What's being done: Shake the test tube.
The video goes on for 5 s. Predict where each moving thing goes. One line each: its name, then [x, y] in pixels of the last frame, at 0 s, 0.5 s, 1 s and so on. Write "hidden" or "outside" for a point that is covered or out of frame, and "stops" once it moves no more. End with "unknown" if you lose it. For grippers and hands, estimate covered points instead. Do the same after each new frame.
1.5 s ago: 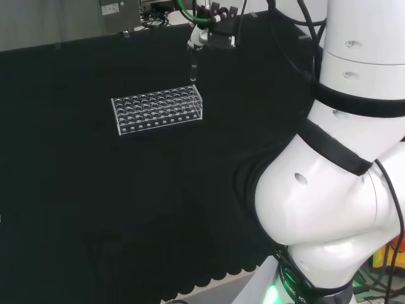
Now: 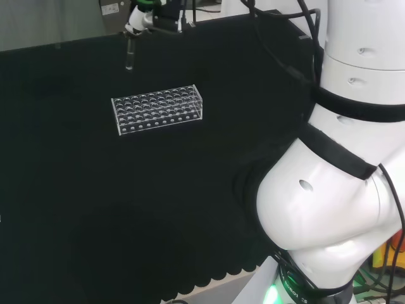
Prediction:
clear glass test tube: [131, 51] [191, 45] [212, 44] [175, 49] [138, 54] [165, 52] [192, 50] [220, 49] [170, 55] [129, 60] [147, 61]
robot's hand: [139, 33] [198, 31] [238, 23] [203, 29] [146, 35] [144, 37] [199, 35] [225, 30] [178, 36] [127, 42] [153, 42]

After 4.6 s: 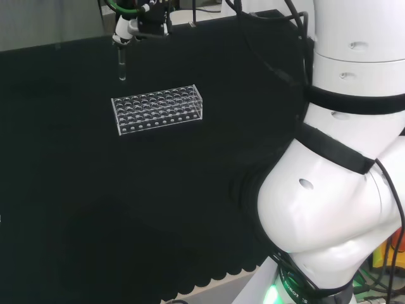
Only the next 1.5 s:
clear glass test tube: [121, 61] [159, 59] [200, 51] [186, 54]
robot's hand: [127, 42] [164, 42] [209, 31] [183, 37]

